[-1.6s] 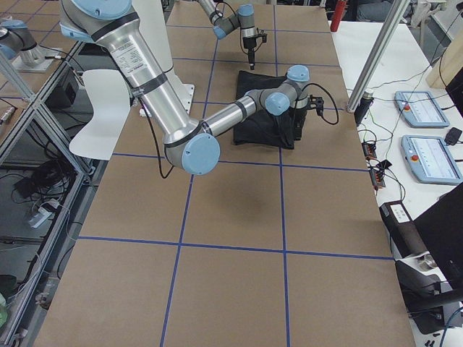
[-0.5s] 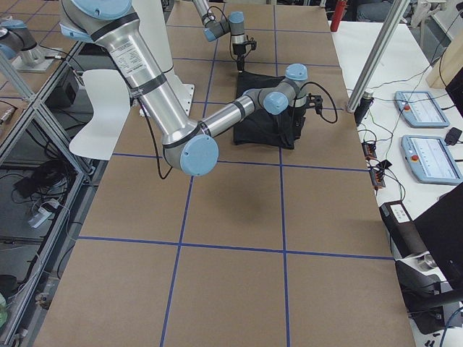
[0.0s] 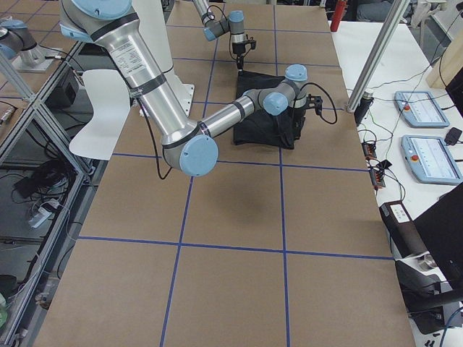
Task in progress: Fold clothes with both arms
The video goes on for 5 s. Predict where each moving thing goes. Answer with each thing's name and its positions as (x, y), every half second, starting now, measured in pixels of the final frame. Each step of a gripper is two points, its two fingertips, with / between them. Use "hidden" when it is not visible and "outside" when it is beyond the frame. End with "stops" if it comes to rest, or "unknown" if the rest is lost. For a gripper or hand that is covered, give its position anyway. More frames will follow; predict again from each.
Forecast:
black t-shirt: (265, 110) (265, 102) (264, 95) (268, 89) (276, 85) (281, 82) stops
robot's left gripper: (241, 76)/(241, 76) (241, 74)/(241, 74) (260, 62)/(260, 62) (290, 56)/(290, 56) (306, 56)/(306, 56) (312, 42)/(308, 49) (305, 38)/(300, 45) (301, 37)/(296, 43) stops
robot's right gripper: (295, 125)/(296, 139) (295, 126)/(296, 140) (294, 126)/(295, 140) (293, 126)/(294, 140) (292, 125)/(293, 139) (287, 114)/(289, 128) (271, 91)/(275, 103) (253, 84)/(261, 92) (246, 88)/(255, 92) (248, 93)/(253, 95) (249, 94)/(252, 96)

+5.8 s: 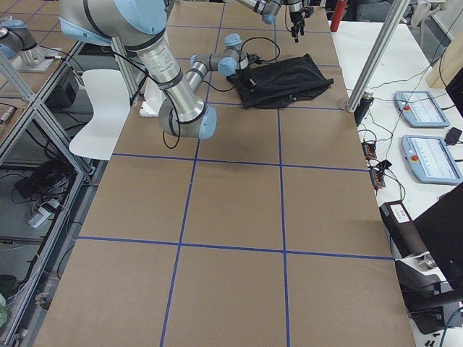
black t-shirt: (281, 82) (278, 85) (276, 87) stops
robot's right gripper: (251, 94)/(251, 94) (252, 102)/(252, 102) (246, 112)/(246, 112) (244, 109)/(249, 114) (257, 96)/(265, 104) (265, 93)/(274, 100) (266, 96)/(276, 101) (269, 99)/(279, 104) (280, 102)/(290, 107) (286, 104)/(297, 109) (279, 88)/(288, 94)

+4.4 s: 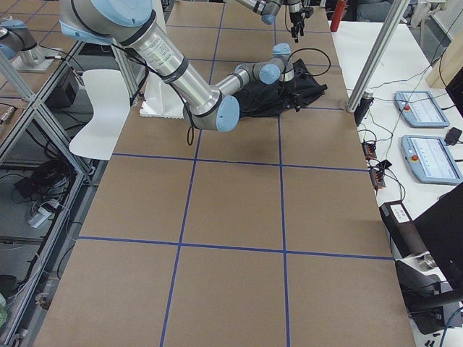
robot's left gripper: (301, 38)/(296, 44) (301, 37)/(296, 44) (301, 38)/(296, 44) (301, 38)/(296, 44) (301, 38)/(296, 44) (301, 38)/(296, 44) (301, 38)/(296, 44) (301, 37)/(297, 43) (290, 39)/(290, 43) (268, 51)/(270, 52) (241, 66)/(247, 66)
robot's right gripper: (285, 106)/(296, 111) (280, 91)/(290, 97) (275, 88)/(285, 93) (275, 94)/(285, 97) (278, 98)/(287, 100) (285, 102)/(293, 103) (290, 104)/(299, 106) (280, 91)/(287, 100) (265, 96)/(265, 109) (261, 101)/(258, 115) (261, 98)/(256, 111)

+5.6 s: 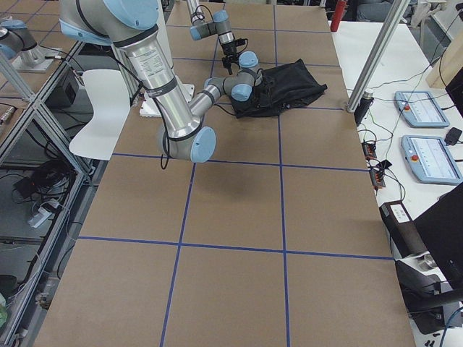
black t-shirt: (273, 90) (273, 90) (273, 90) (273, 90) (268, 89) (262, 89) stops
robot's left gripper: (232, 75)/(241, 74) (224, 80)/(234, 79) (220, 85)/(227, 84) (223, 86)/(227, 86) (223, 85)/(223, 85) (213, 78)/(213, 78) stops
robot's right gripper: (263, 94)/(258, 108) (263, 94)/(258, 108) (264, 93)/(258, 107) (263, 93)/(258, 107) (262, 93)/(257, 107) (251, 95)/(247, 110) (240, 96)/(237, 110) (236, 100)/(233, 113) (234, 104)/(231, 113) (233, 105)/(231, 114) (233, 109)/(233, 110)

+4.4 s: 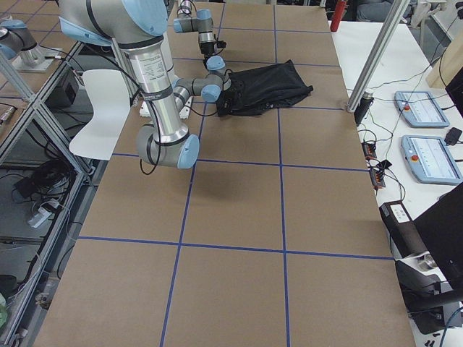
black t-shirt: (259, 88) (259, 88) (258, 89) (250, 92) (243, 96) (245, 97) (250, 97) (255, 98) (261, 98) (264, 99) (266, 100)
robot's left gripper: (210, 78)/(211, 79) (210, 79)/(211, 79) (210, 79)/(210, 79) (209, 78)/(209, 78) (204, 71)/(204, 71) (215, 63)/(215, 63) (235, 58)/(235, 58) (254, 67)/(254, 67) (264, 72)/(264, 72) (268, 74)/(268, 74) (273, 73)/(273, 73)
robot's right gripper: (233, 105)/(231, 114) (233, 109)/(232, 111) (231, 107)/(231, 107) (217, 103)/(217, 103) (201, 97)/(200, 98) (207, 95)/(207, 95) (232, 89)/(232, 90) (253, 88)/(253, 89) (269, 92)/(269, 93) (279, 102)/(279, 102) (282, 104)/(282, 104)

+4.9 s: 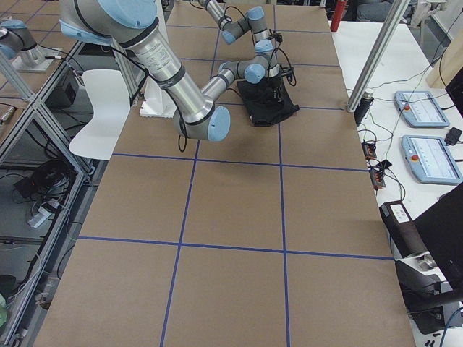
robot's left gripper: (273, 73)/(273, 73) (277, 74)/(277, 74) (280, 74)/(282, 76) (285, 64)/(288, 68) (285, 62)/(287, 66) (285, 61)/(287, 66) (285, 61)/(287, 66) (284, 60)/(286, 64) (283, 59)/(285, 63) (283, 53)/(284, 59) (284, 25)/(281, 34)
robot's right gripper: (282, 104)/(282, 104) (284, 104)/(284, 105) (286, 106)/(285, 108) (288, 84)/(285, 95) (266, 82)/(265, 91) (266, 97)/(266, 98) (277, 103)/(277, 103) (295, 106)/(295, 106) (309, 102)/(309, 102) (310, 97)/(311, 105) (301, 109)/(306, 119)

